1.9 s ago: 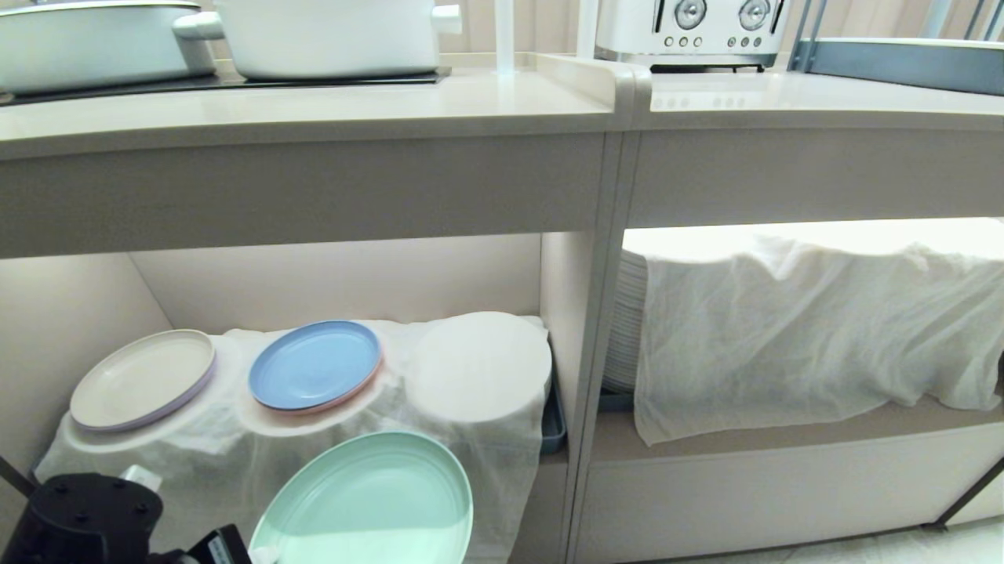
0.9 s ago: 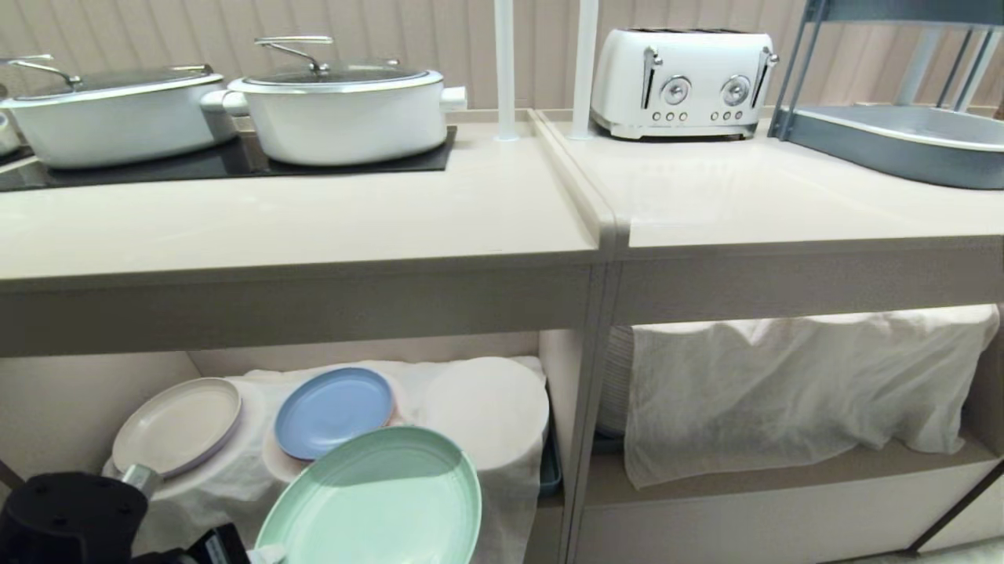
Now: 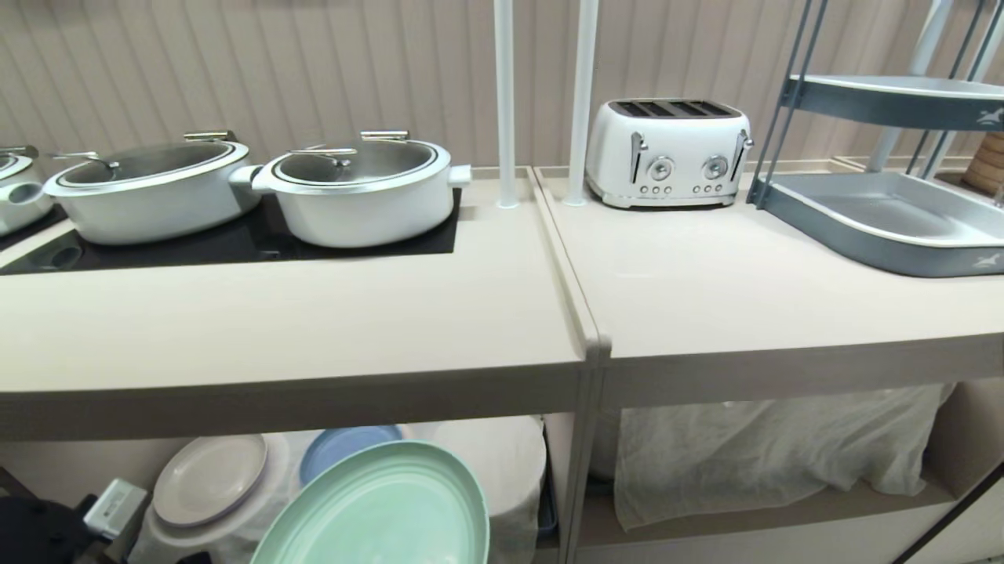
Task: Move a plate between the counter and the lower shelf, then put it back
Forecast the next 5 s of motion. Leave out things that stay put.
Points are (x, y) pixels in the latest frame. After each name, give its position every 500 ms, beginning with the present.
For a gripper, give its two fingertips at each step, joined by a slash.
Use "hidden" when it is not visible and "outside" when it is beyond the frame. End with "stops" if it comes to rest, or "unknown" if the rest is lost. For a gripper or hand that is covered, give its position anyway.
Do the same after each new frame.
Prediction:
robot's left gripper: outside outside outside outside outside outside outside outside (277, 556)/(282, 552) (274, 562)/(279, 558) (273, 562)/(278, 559)

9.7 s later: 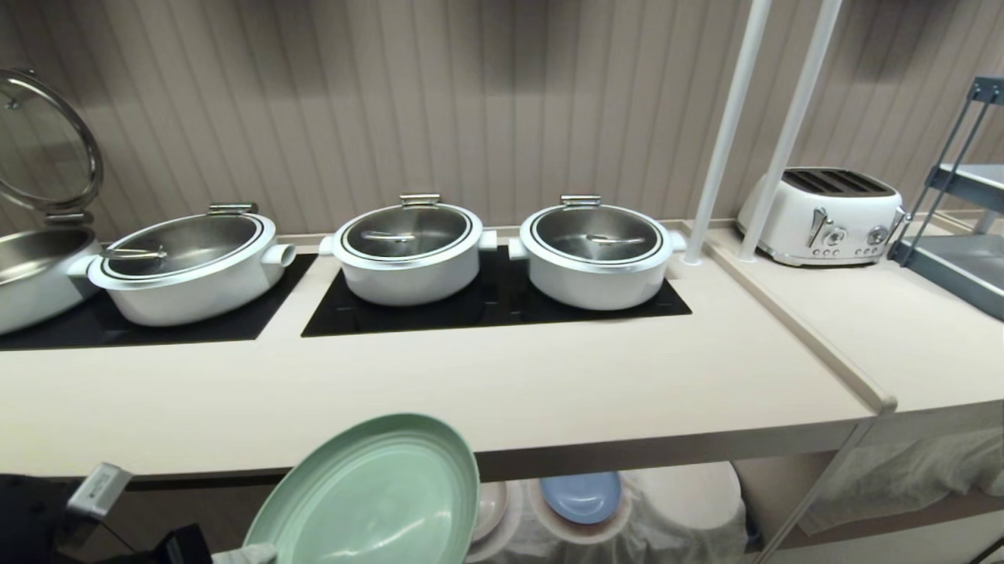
mint green plate: (359, 519) (361, 513) (329, 435) (330, 388) (360, 365) (376, 371) (380, 387) (382, 391) (382, 394) (377, 398) (371, 401)
robot's left gripper: (267, 557)/(272, 553) (267, 551)/(271, 546) (241, 468)/(245, 464) (247, 407)/(251, 403) (293, 381)/(297, 378) (320, 393)/(323, 390) (319, 407)/(322, 404) (324, 410)/(327, 407) (325, 415)/(328, 412) (316, 426)/(337, 407) (305, 418)/(346, 381)

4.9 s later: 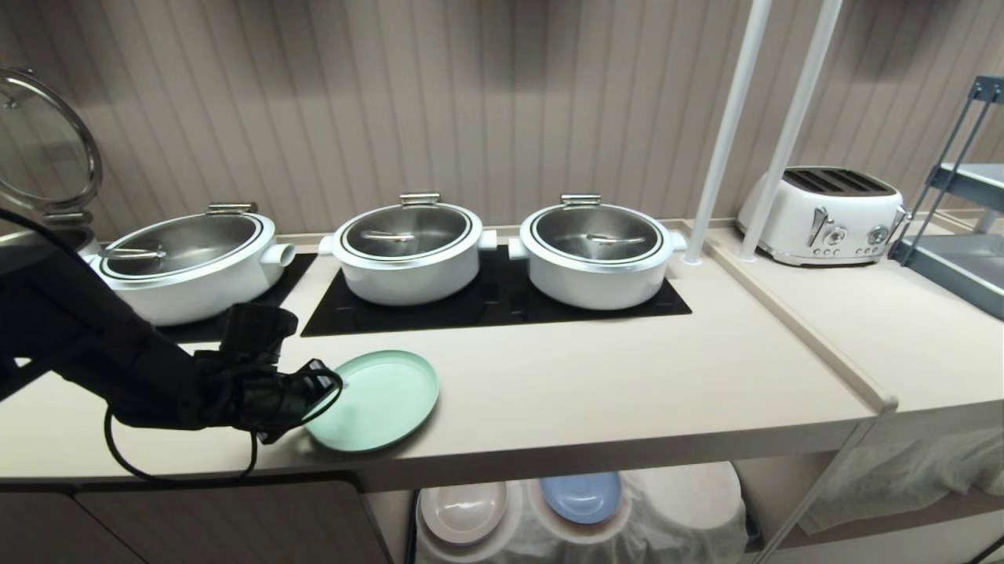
robot's left gripper: (306, 421)/(345, 386) (298, 395)/(346, 354) (265, 410)/(324, 365) (234, 421)/(302, 372) (225, 412)/(264, 385) (184, 409)/(186, 408) (106, 498)/(110, 497) outside outside outside outside

